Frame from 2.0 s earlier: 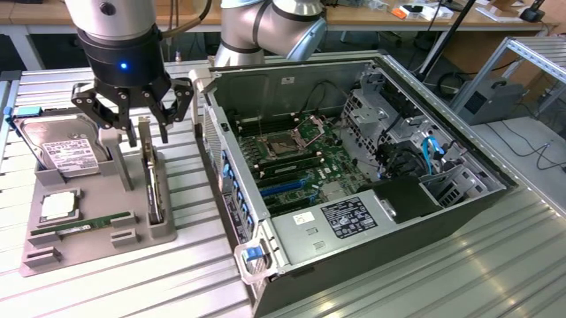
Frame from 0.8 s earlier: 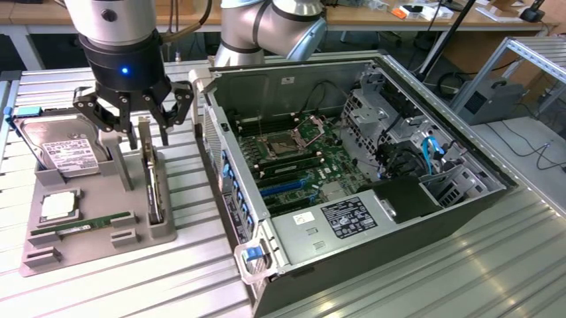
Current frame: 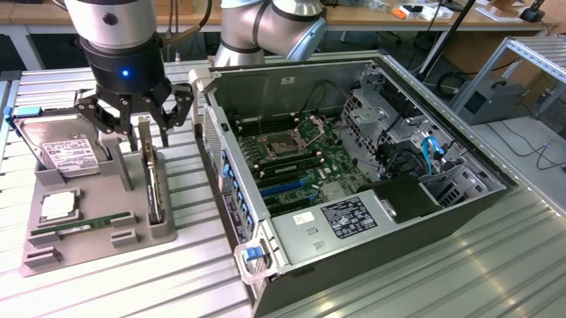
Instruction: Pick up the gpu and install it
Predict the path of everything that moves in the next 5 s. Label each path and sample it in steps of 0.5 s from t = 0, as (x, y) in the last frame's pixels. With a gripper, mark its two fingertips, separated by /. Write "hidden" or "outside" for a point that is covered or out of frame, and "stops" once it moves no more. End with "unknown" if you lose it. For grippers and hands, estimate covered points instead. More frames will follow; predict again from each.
gripper: (163, 143)/(135, 146) (163, 143)/(135, 146) (163, 144)/(136, 148) (164, 146)/(136, 149) (164, 147)/(136, 150) (163, 150)/(136, 153) (164, 154)/(137, 157) (164, 156)/(137, 160) (164, 158)/(138, 162) stops

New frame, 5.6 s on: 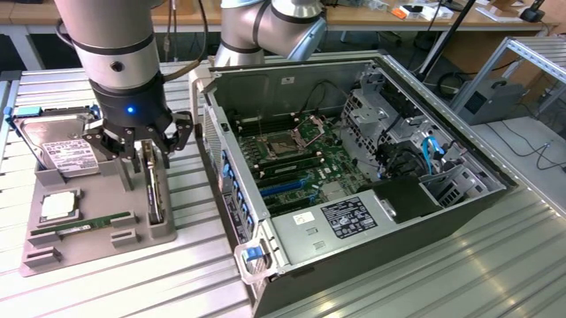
gripper: (164, 165)/(138, 168) (165, 167)/(139, 171) (165, 168)/(139, 172) (165, 171)/(139, 174) (166, 173)/(140, 177) (166, 176)/(141, 180) (166, 179)/(141, 182) (165, 180)/(140, 184) (165, 180)/(140, 184) (159, 181)/(147, 183) (158, 181)/(147, 183)

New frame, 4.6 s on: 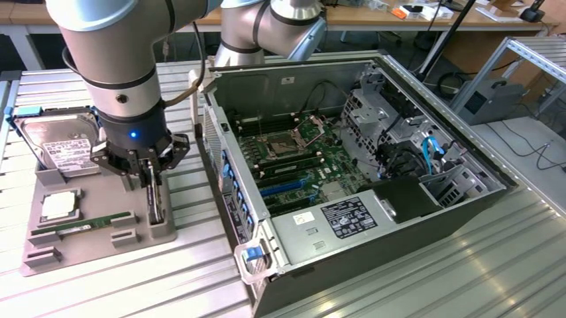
graphics card: (152, 179) (152, 179) (152, 179) (152, 178) (151, 177) (151, 176) (150, 174) (150, 172) (150, 171) stops
gripper: (158, 181)/(147, 183) (158, 181)/(147, 183) (158, 181)/(147, 183) (158, 180)/(147, 182) (158, 179)/(147, 180) (157, 177)/(146, 179) (157, 175)/(146, 177) (157, 174)/(145, 176) (156, 171)/(145, 173) (156, 169)/(144, 170) (155, 167)/(143, 168)

